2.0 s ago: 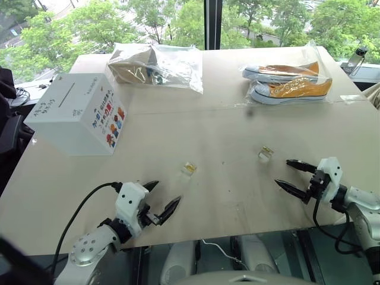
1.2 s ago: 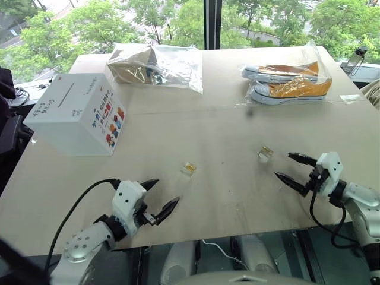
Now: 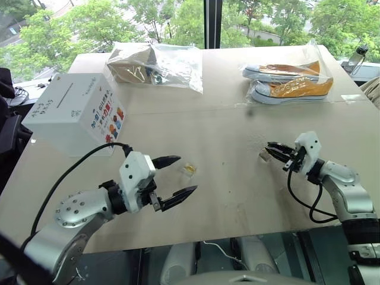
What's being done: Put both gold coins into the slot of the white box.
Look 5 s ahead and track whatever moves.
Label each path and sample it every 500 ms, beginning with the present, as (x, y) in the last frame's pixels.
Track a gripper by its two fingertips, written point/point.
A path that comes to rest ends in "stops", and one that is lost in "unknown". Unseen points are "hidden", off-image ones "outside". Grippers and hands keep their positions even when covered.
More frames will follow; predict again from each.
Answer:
gold coin: (268, 151) (268, 151) (268, 151) (269, 150) (251, 131) (230, 129) (210, 126) (208, 129) (208, 129) (203, 130) hidden
left gripper: (181, 157)/(198, 186) (180, 157)/(197, 185) (182, 156)/(198, 185) (180, 159)/(196, 186) (185, 130)/(205, 145) (193, 123)/(205, 131) (201, 117)/(204, 117) (204, 120)/(206, 120) (204, 121)/(206, 121) (209, 124)/(213, 124) (204, 119)/(207, 118)
right gripper: (268, 144)/(265, 148) (274, 137)/(264, 147) (269, 145)/(263, 151) (268, 147)/(267, 150) (252, 128)/(250, 131) (232, 126)/(230, 128) (212, 123)/(210, 125) (211, 125)/(209, 127) (211, 125)/(209, 128) (206, 127)/(204, 129) (204, 128)/(202, 130)

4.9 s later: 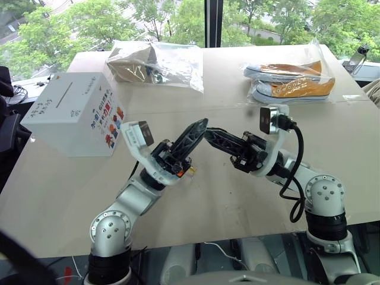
gold coin: hidden (202, 132) (202, 132) (202, 132) (183, 117) (111, 76) (61, 78) hidden hidden hidden hidden
left gripper: (205, 119)/(208, 119) (200, 117)/(202, 117) (201, 117)/(204, 117) (201, 118)/(203, 118) (181, 104)/(184, 104) (110, 65)/(113, 67) (60, 70)/(62, 72) (50, 89)/(52, 91) (81, 105)/(87, 111) (112, 120)/(122, 130) (144, 148)/(155, 163)
right gripper: (204, 128)/(202, 131) (203, 128)/(201, 130) (203, 127)/(202, 130) (203, 127)/(202, 130) (211, 121)/(208, 126) (218, 102)/(210, 119) (212, 88)/(205, 109) (214, 85)/(207, 106) (212, 101)/(205, 121) (210, 117)/(204, 137) (202, 141)/(198, 160)

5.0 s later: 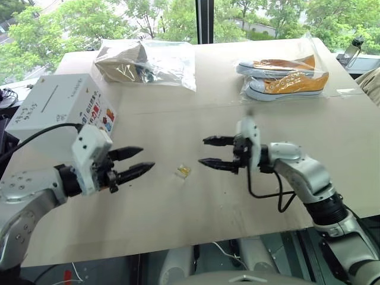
gold coin: (184, 171) (183, 166) (182, 160) (178, 140) (178, 105) (174, 99) (172, 96) (175, 92) (167, 96) stops
left gripper: (144, 148)/(155, 163) (143, 151)/(155, 165) (142, 154)/(154, 167) (147, 139)/(158, 148) (158, 95)/(161, 96) (170, 97)/(173, 97) (173, 96)/(176, 96) (169, 92)/(172, 93) (167, 93)/(171, 93) (168, 93)/(171, 92) (158, 86)/(164, 93)
right gripper: (202, 141)/(198, 160) (193, 146)/(190, 159) (183, 152)/(182, 158) (175, 135)/(174, 138) (178, 96)/(176, 99) (174, 92)/(172, 95) (172, 88)/(171, 91) (176, 83)/(174, 86) (167, 88)/(166, 91) stops

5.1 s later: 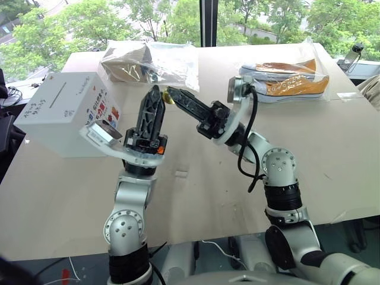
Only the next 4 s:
gold coin: (169, 97) (169, 96) (170, 96) (171, 98) (118, 50) (66, 65) hidden hidden hidden
left gripper: (156, 85)/(162, 93) (161, 89)/(165, 92) (165, 91)/(168, 91) (166, 93)/(168, 94) (115, 42)/(118, 43) (65, 58)/(68, 60) (53, 70)/(65, 69) (43, 83)/(66, 79) (34, 96)/(68, 89)
right gripper: (168, 87)/(167, 90) (169, 87)/(167, 89) (169, 86)/(168, 89) (170, 85)/(168, 87) (216, 90)/(212, 102) (211, 81)/(208, 95) stops

